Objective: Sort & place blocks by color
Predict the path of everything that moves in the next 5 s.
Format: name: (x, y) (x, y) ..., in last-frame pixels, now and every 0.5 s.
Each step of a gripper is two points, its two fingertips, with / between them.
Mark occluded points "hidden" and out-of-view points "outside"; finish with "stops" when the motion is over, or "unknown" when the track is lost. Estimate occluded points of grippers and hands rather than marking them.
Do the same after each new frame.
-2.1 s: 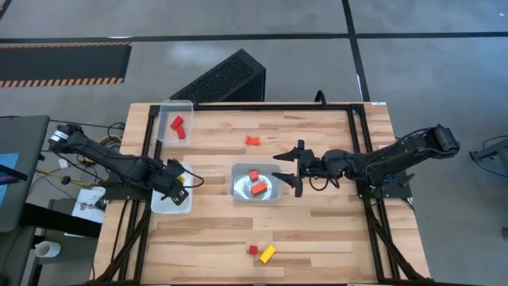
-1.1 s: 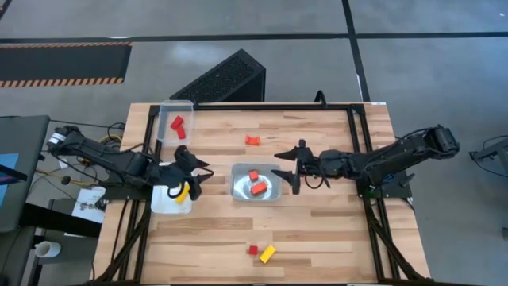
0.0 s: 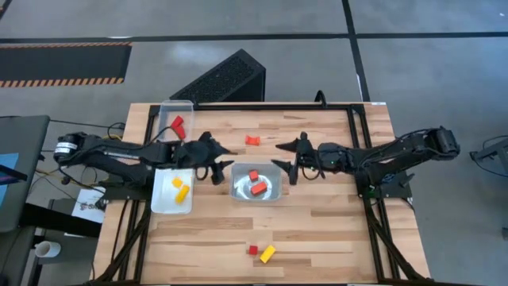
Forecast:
red cube: (253, 250) (253, 250) (253, 250) (253, 250) (253, 250) (253, 250) (253, 250) (250, 238) (243, 212) (226, 160) (203, 130)
robot's left gripper: (230, 152)/(233, 161) (236, 134)/(241, 145) (247, 129)/(250, 140) (253, 135)/(254, 150) (243, 214)/(238, 231) (255, 238)/(251, 258) (257, 240)/(254, 259) (256, 243)/(256, 249) (243, 207)/(244, 213) (227, 160)/(229, 164) (202, 131)/(205, 134)
robot's right gripper: (271, 161)/(275, 146) (275, 145)/(282, 132) (279, 132)/(287, 120) (277, 140)/(284, 128) (273, 160)/(278, 148) (275, 185)/(279, 171) (279, 191)/(283, 177) stops

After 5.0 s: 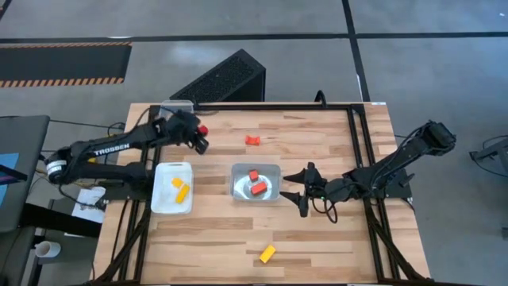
red cube: (203, 130) (184, 122) (179, 129) hidden hidden hidden hidden hidden hidden hidden hidden
robot's left gripper: (202, 131)/(205, 134) (182, 124)/(186, 125) (182, 115)/(193, 122) (209, 125)/(213, 133) (217, 131)/(221, 139) (231, 130)/(233, 139) (236, 129)/(238, 138) stops
robot's right gripper: (279, 192)/(283, 178) (279, 195)/(283, 180) (280, 195)/(284, 182) (276, 180)/(282, 169) (277, 145)/(284, 137) (281, 128)/(289, 124) (263, 140)/(268, 129) (255, 147)/(259, 135) stops

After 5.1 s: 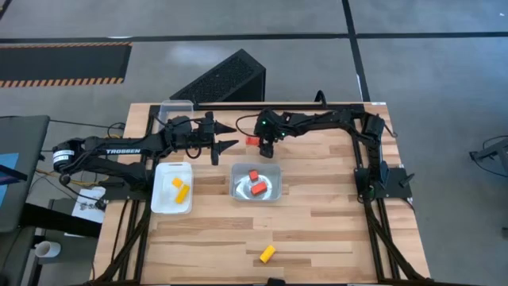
robot's left gripper: (237, 130)/(238, 140) (237, 131)/(238, 140) (237, 132)/(239, 141) (237, 132)/(238, 142) (237, 138)/(239, 147) (250, 136)/(252, 145) (254, 133)/(256, 146) (244, 125)/(250, 136) (242, 134)/(249, 142) stops
robot's right gripper: (258, 148)/(261, 135) (255, 145)/(258, 132) (256, 146)/(258, 133) (260, 147)/(261, 134) (264, 148)/(267, 137) (270, 166)/(273, 155) (272, 179)/(275, 169) (272, 178)/(275, 168) (276, 181)/(279, 171) (280, 187)/(282, 176) (287, 186)/(288, 174)

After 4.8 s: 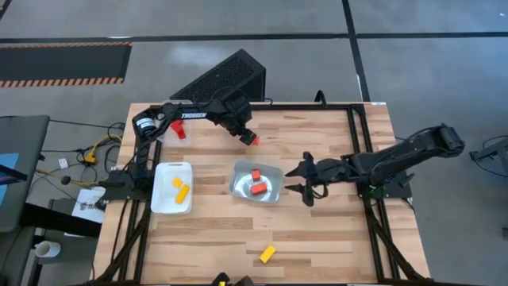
orange arch block: (252, 141) (252, 141) (252, 141) (252, 141) (250, 141) (252, 140) (251, 140) hidden (257, 142) (257, 142) (257, 176)
robot's left gripper: (242, 134)/(248, 139) (242, 135)/(248, 139) (245, 136)/(250, 141) (243, 137)/(248, 142) (244, 138)/(246, 141) (243, 131)/(246, 135) (245, 127)/(251, 135) (250, 132)/(256, 139) (252, 140)/(257, 145) (258, 135)/(260, 137) (263, 163)/(264, 166)
robot's right gripper: (284, 188)/(285, 176) (289, 184)/(291, 171) (302, 160)/(306, 150) (301, 165)/(304, 155) (299, 168)/(303, 157) (299, 169)/(303, 158) (298, 169)/(302, 158) (297, 168)/(301, 157) (297, 169)/(301, 158) (298, 175)/(301, 163) (297, 174)/(300, 162)

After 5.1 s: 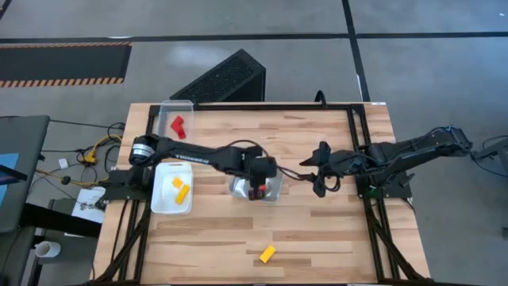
orange arch block: (257, 186) (259, 186) (261, 192) stops
long yellow block: (268, 253) (268, 253) (268, 253) (268, 253) (268, 253) (268, 253) (268, 253) (268, 253) (268, 253) (268, 250) (266, 243)
robot's left gripper: (263, 172)/(264, 175) (258, 183)/(258, 189) (257, 182)/(257, 200) (256, 204)/(255, 220) (258, 220)/(256, 236) (263, 225)/(258, 242) (253, 218)/(249, 233) (241, 197)/(239, 213) (243, 190)/(242, 205) stops
robot's right gripper: (297, 176)/(300, 164) (296, 178)/(299, 166) (295, 178)/(297, 166) (294, 177)/(297, 166) (291, 184)/(293, 173) (287, 200)/(289, 188) (277, 223)/(275, 209) (272, 241)/(268, 227) (270, 258)/(265, 245) (271, 258)/(267, 245) (270, 251)/(269, 245)

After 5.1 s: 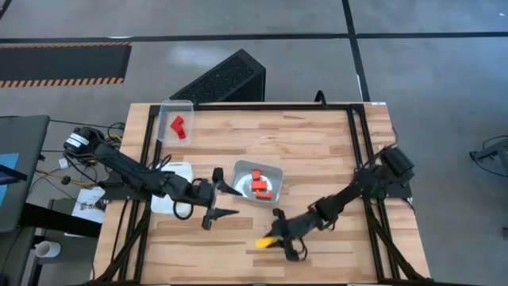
long yellow block: (266, 241) (255, 216) (252, 207) (230, 184) (188, 173) (174, 180) (170, 180) stops
robot's left gripper: (243, 195)/(240, 210) (242, 196)/(240, 215) (252, 197)/(252, 214) (239, 187)/(240, 193) (182, 172)/(185, 176) (178, 171)/(188, 182) (205, 160)/(208, 168) (199, 154)/(199, 154) (196, 156)/(196, 156) (197, 159)/(197, 159) (193, 162)/(193, 162)
robot's right gripper: (267, 249)/(266, 242) (256, 220)/(254, 213) (252, 212)/(251, 206) (260, 215)/(257, 205) (281, 192)/(280, 180) (286, 198)/(285, 186) (309, 185)/(307, 178) (320, 171)/(320, 170) (323, 165)/(323, 165) (320, 155)/(320, 155) (321, 151)/(321, 151)

